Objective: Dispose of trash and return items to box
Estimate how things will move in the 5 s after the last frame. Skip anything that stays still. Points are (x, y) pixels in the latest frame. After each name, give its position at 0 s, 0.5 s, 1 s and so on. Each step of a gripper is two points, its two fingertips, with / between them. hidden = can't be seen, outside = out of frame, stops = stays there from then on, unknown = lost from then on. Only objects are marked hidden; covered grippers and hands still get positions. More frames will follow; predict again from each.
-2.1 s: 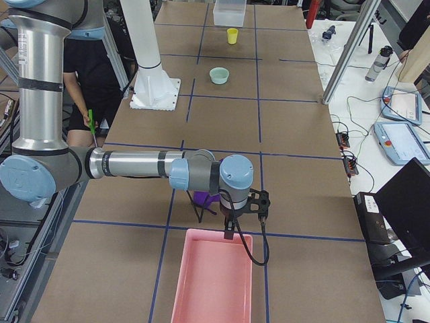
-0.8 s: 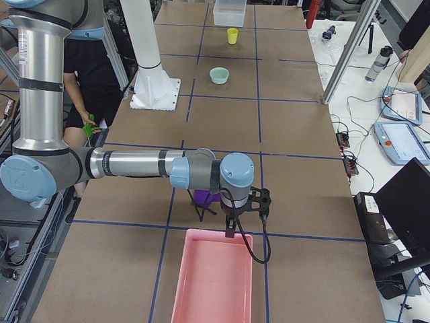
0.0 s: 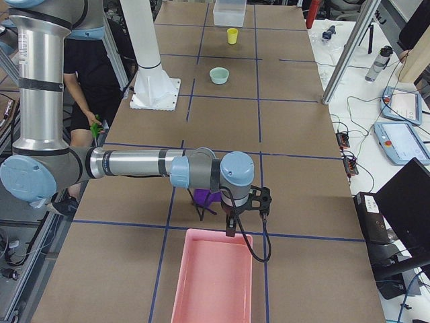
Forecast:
yellow cup: (232, 36) (232, 36) (232, 36) (232, 36) (232, 36) (232, 36) (233, 32) (234, 28) (235, 24) (239, 16) (246, 4)
robot's left gripper: (250, 3)/(247, 8) (241, 16)/(239, 21) (235, 25)/(234, 30) (234, 28)/(233, 33) (233, 32)/(232, 36) (233, 35)/(233, 35) (233, 31)/(233, 31) (234, 26)/(234, 26) (235, 22)/(235, 22) (241, 10)/(241, 10) outside
robot's right gripper: (234, 208)/(231, 232) (235, 206)/(233, 230) (236, 206)/(233, 230) (237, 203)/(235, 227) (237, 201)/(235, 226) (238, 200)/(236, 224) (241, 187)/(240, 210) (243, 180)/(241, 202) (241, 168)/(238, 188) (234, 164)/(233, 181) (227, 165)/(226, 182)

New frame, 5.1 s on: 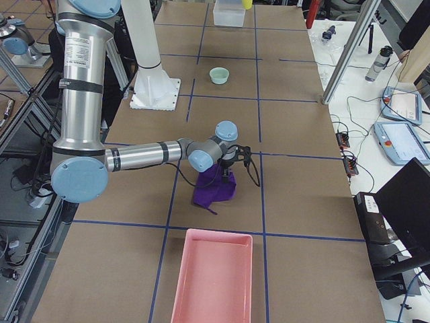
yellow cup: (247, 2) hidden hidden hidden (230, 13) stops
purple cloth: (214, 186) (214, 186) (215, 185) (220, 167) (225, 153) (229, 156) (233, 160) (236, 162) (236, 163) (236, 163) (235, 173)
robot's left gripper: outside outside outside outside outside (235, 1)/(235, 1) (231, 10)/(231, 11) (230, 14)/(230, 14) (232, 12)/(230, 14) (233, 4)/(229, 9) outside
robot's right gripper: (226, 166)/(225, 182) (224, 170)/(224, 183) (223, 174)/(223, 175) (228, 158)/(228, 159) (230, 141)/(230, 142) (238, 142)/(237, 143) (240, 147)/(240, 148) (242, 148)/(241, 149) stops

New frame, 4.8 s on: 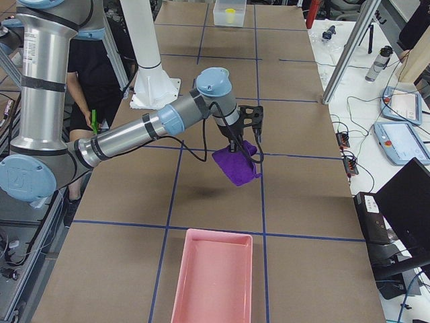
pale green bowl: (219, 75) (219, 75) (219, 75) (219, 75) (219, 75) (219, 75) (219, 75) (219, 75) (219, 75) (224, 64) (229, 51)
purple cloth: (236, 163) (232, 188) (228, 213) (220, 241) (211, 268) stops
robot's left gripper: outside/(232, 1) outside outside/(245, 1) (237, 20)/(237, 23) (230, 34)/(230, 37) (221, 48)/(223, 51) (218, 61)/(221, 65) (216, 67)/(219, 72) (216, 71)/(218, 75) (218, 71)/(218, 71) (227, 51)/(227, 51)
robot's right gripper: (242, 149)/(242, 150) (241, 161)/(241, 163) (235, 194)/(235, 195) (229, 237)/(229, 238) (218, 255)/(219, 266) (228, 242)/(228, 271) (241, 207)/(239, 233) (244, 188)/(243, 212) (243, 187)/(244, 210) (243, 184)/(243, 207) (240, 186)/(240, 210)

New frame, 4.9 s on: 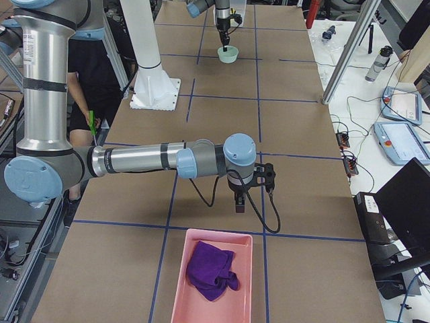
pale green bowl: (228, 55) (237, 33) (247, 12) hidden hidden hidden (231, 2) (232, 7) stops
robot's left gripper: (224, 54)/(224, 55) (242, 32)/(242, 32) (247, 11)/(248, 12) outside outside outside outside outside outside outside outside
robot's right gripper: (241, 185)/(241, 208) (237, 195)/(236, 219) (236, 195)/(236, 219) (236, 194)/(237, 218) stops

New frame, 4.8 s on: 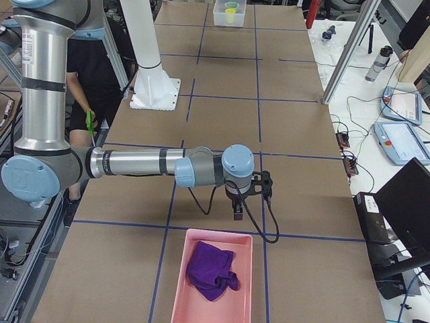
robot's right gripper: (237, 192)/(238, 215) (236, 193)/(237, 217) (233, 197)/(233, 221) stops

